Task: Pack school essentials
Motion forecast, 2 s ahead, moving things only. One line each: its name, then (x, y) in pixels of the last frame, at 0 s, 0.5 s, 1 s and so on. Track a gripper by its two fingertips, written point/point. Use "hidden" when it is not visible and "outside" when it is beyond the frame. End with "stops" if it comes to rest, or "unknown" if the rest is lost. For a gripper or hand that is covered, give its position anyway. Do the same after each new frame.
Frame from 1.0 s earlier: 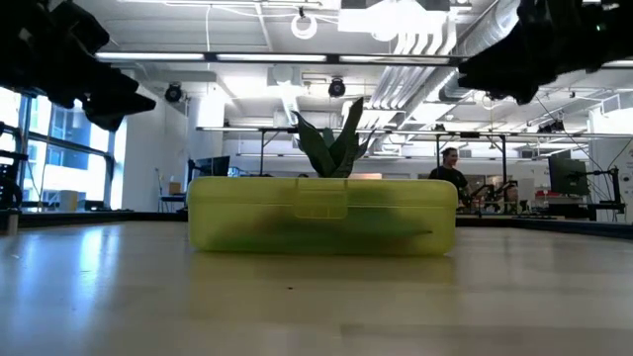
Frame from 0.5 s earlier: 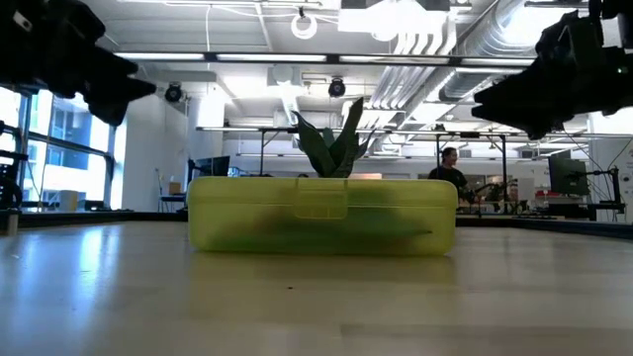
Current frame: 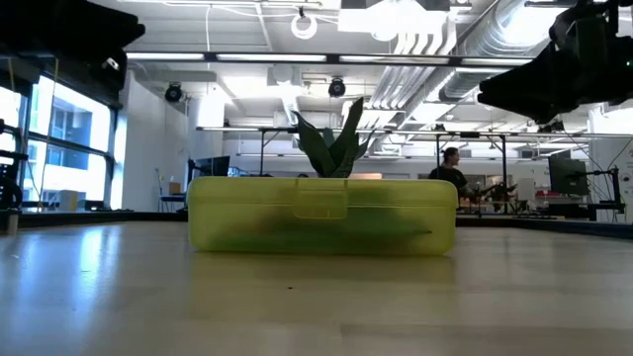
robot's left gripper: (142, 13)/(136, 6) outside (130, 20)/(130, 20) (142, 36)/(142, 36) (149, 47)/(149, 47)
robot's right gripper: (479, 88)/(477, 98) (483, 69)/(481, 79) (483, 84)/(483, 84) (486, 115)/(486, 115) (487, 123)/(487, 123)

